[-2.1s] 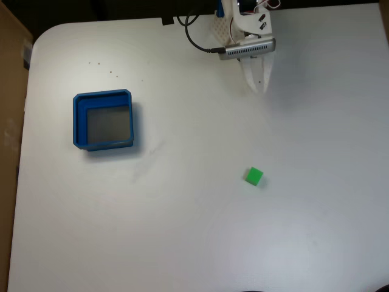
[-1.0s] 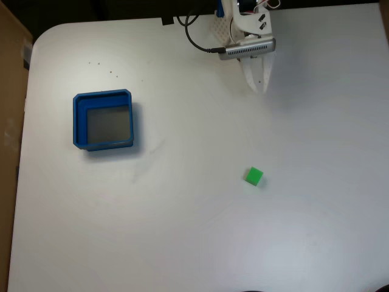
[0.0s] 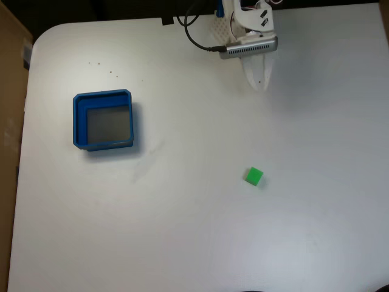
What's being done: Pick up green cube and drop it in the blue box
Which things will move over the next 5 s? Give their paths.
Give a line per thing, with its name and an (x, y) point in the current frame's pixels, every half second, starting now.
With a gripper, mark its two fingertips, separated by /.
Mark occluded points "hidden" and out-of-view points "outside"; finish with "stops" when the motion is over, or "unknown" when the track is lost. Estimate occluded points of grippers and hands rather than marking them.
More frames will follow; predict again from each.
gripper: (264, 91)/(261, 91) (272, 96)/(270, 96) (276, 122)/(273, 122) (257, 145)/(254, 145) (245, 156)/(242, 156) (244, 160)/(241, 160) (251, 163)/(249, 163) (252, 163)/(245, 163) (253, 177)/(235, 177) (259, 179)/(239, 177) (266, 179)/(245, 178)

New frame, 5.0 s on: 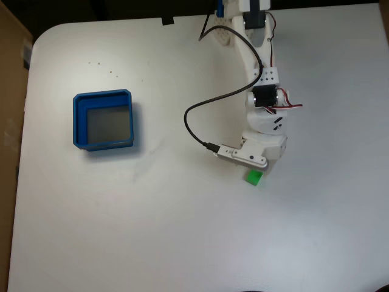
green cube: (254, 176) (254, 176) (254, 176) (254, 176) (254, 177) (256, 177) (246, 176) (199, 165) (129, 136) (99, 111) (98, 111)
gripper: (266, 179)/(245, 178) (265, 182)/(244, 183) (265, 185)/(244, 185) (265, 185)/(244, 185) (265, 185)/(252, 185) (264, 184)/(256, 184) (263, 183)/(254, 183) (206, 171)/(197, 169) (129, 141)/(122, 136) (97, 117)/(91, 111) (95, 119)/(89, 113)

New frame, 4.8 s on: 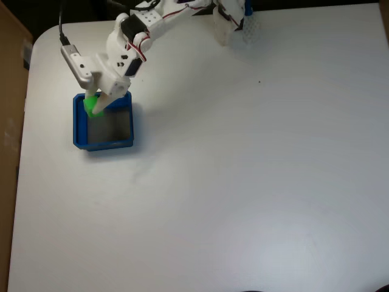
green cube: (94, 106) (104, 117) (104, 117) (105, 125) (104, 130) stops
gripper: (91, 113)/(85, 108) (101, 124)/(95, 119) (101, 125)/(95, 119) (101, 125)/(95, 119) (101, 125)/(92, 116) (88, 110)/(79, 101) (102, 61)/(91, 50) (140, 43)/(130, 33) (164, 44)/(154, 35) (171, 59)/(161, 51) (166, 64)/(156, 55)

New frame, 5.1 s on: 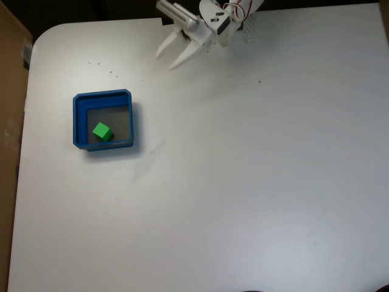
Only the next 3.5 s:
gripper: (166, 66)/(156, 57) (185, 78)/(173, 71) (237, 92)/(223, 90) (263, 90)/(249, 91) (263, 90)/(259, 90) stops

